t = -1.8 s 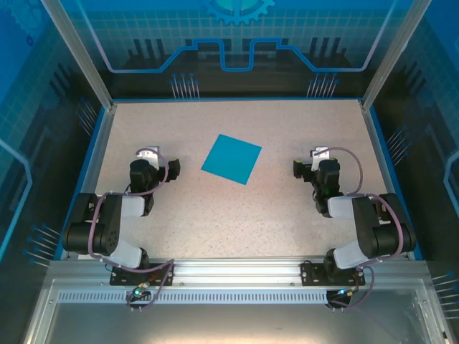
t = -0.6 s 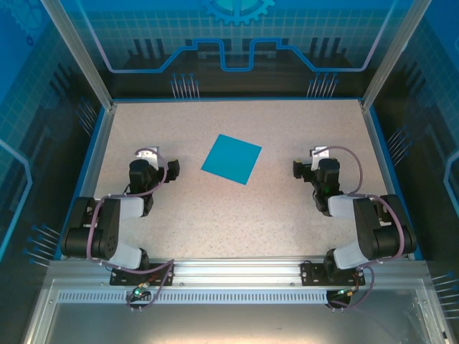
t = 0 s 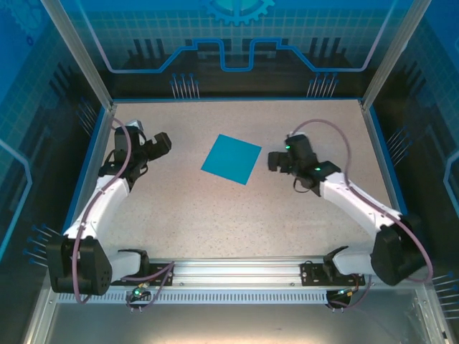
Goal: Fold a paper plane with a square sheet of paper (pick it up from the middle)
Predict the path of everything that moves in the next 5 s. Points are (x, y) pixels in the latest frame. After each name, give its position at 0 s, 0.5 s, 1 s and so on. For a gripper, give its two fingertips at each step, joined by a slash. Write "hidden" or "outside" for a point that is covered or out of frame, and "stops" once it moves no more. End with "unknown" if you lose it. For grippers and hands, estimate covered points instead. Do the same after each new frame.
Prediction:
blue square paper sheet: (232, 159) (232, 159) (232, 159) (230, 160) (229, 192) (230, 196) (230, 196) (230, 196) (230, 195) (224, 190) (229, 191)
robot's left gripper: (141, 149)/(164, 139) (144, 164)/(166, 152) (145, 167)/(167, 155) (146, 168)/(168, 156) (147, 168)/(169, 156) (148, 168)/(169, 156) (148, 169)/(169, 157) (149, 169)/(170, 157) (149, 170)/(170, 158) (154, 171)/(174, 158) (192, 181)/(204, 173)
robot's right gripper: (275, 157)/(301, 158) (212, 180)/(235, 170) (221, 174)/(245, 169) (219, 173)/(241, 169) (232, 210)/(253, 199) (222, 197)/(244, 188) (221, 200)/(241, 192) (222, 201)/(240, 194) (224, 200)/(237, 195) (223, 197)/(227, 197) (235, 190)/(238, 191)

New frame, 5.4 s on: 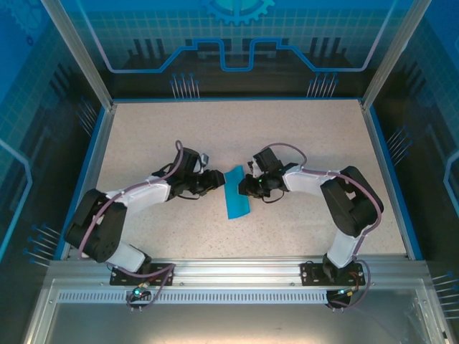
robot's left gripper: (217, 187)/(224, 182) (227, 188)/(232, 186) (224, 186)/(230, 183) (224, 186)/(229, 183) (230, 189)/(234, 187) (230, 189)/(234, 187) (226, 186)/(231, 183) (226, 186)/(231, 183) (228, 187)/(233, 185) (229, 187)/(234, 185) (229, 191)/(233, 189)

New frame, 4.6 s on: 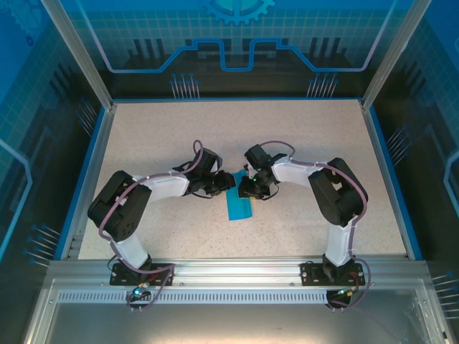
robot's left gripper: (230, 188)/(234, 185) (230, 191)/(233, 190) (228, 195)/(232, 193) stops
robot's right gripper: (242, 198)/(247, 199) (242, 198)/(247, 199) (242, 198)/(248, 199) (242, 192)/(253, 194) (240, 191)/(244, 192) (244, 194)/(247, 194) (247, 202)/(249, 203) (249, 205)/(250, 205) (249, 213)/(250, 213) (249, 209)/(250, 209) (244, 185)/(244, 185)

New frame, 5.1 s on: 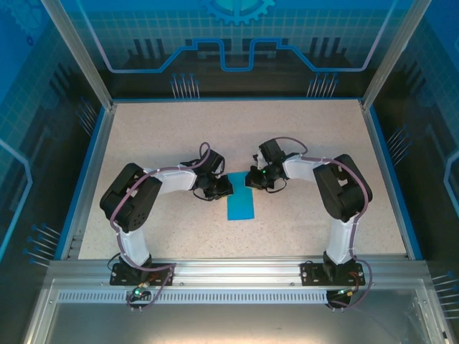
robot's left gripper: (228, 195)/(230, 195) (228, 195)/(230, 195) (228, 195)/(230, 195) (228, 195)/(230, 195) (228, 195)/(230, 195) (227, 196)/(231, 195) (247, 177)/(249, 175) (247, 183)/(248, 182) stops
robot's right gripper: (247, 185)/(247, 186) (247, 180)/(248, 180) (247, 176)/(248, 177) (248, 175)/(249, 176) (248, 183)/(249, 183) (249, 197)/(249, 197) (248, 197)/(248, 197) (248, 197)/(248, 197) (251, 205)/(251, 205) (255, 215)/(255, 215) (257, 216)/(258, 216)

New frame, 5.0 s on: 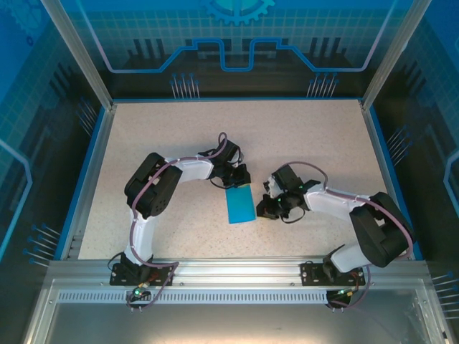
robot's left gripper: (248, 184)/(248, 183) (248, 183)/(249, 183) (252, 180)/(254, 180) (249, 182)/(251, 181) (248, 181)/(250, 180) (241, 168)/(243, 168) (218, 160)/(229, 156) (206, 188)/(219, 180) (215, 205)/(228, 196) (221, 214)/(233, 205) (224, 218)/(234, 211)
robot's right gripper: (257, 216)/(257, 216) (250, 206)/(250, 206) (250, 207)/(250, 207) (249, 208)/(249, 208) (249, 208)/(250, 208) (249, 210)/(249, 211) (245, 191)/(250, 191) (238, 190)/(241, 191) (237, 186)/(240, 187) stops

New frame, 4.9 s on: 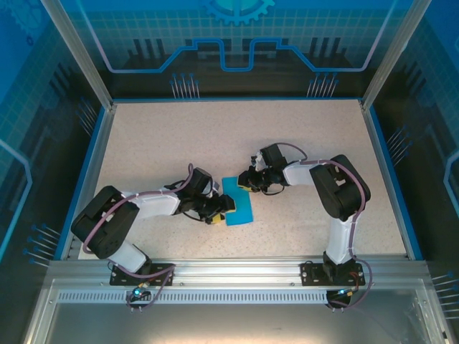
blue square paper sheet: (237, 201) (237, 201) (237, 201) (237, 200) (237, 198) (232, 188) (228, 178) (220, 177) (223, 190) (224, 197) (224, 198)
robot's left gripper: (224, 218)/(234, 211) (226, 218)/(236, 212) (231, 213)/(236, 209) (230, 208)/(236, 205) (230, 205)/(232, 204) (229, 199)/(230, 198) (225, 188)/(226, 188) (220, 180)/(221, 180) (223, 196)/(225, 196) (220, 201)/(225, 200) (221, 206)/(228, 204)
robot's right gripper: (238, 185)/(241, 186) (238, 185)/(241, 186) (238, 185)/(240, 186) (241, 173)/(245, 175) (250, 193)/(253, 195) (248, 195)/(250, 196) (248, 194)/(251, 195) (253, 189)/(257, 190) (248, 196)/(251, 196) (230, 201)/(231, 201) (230, 203)/(231, 204)

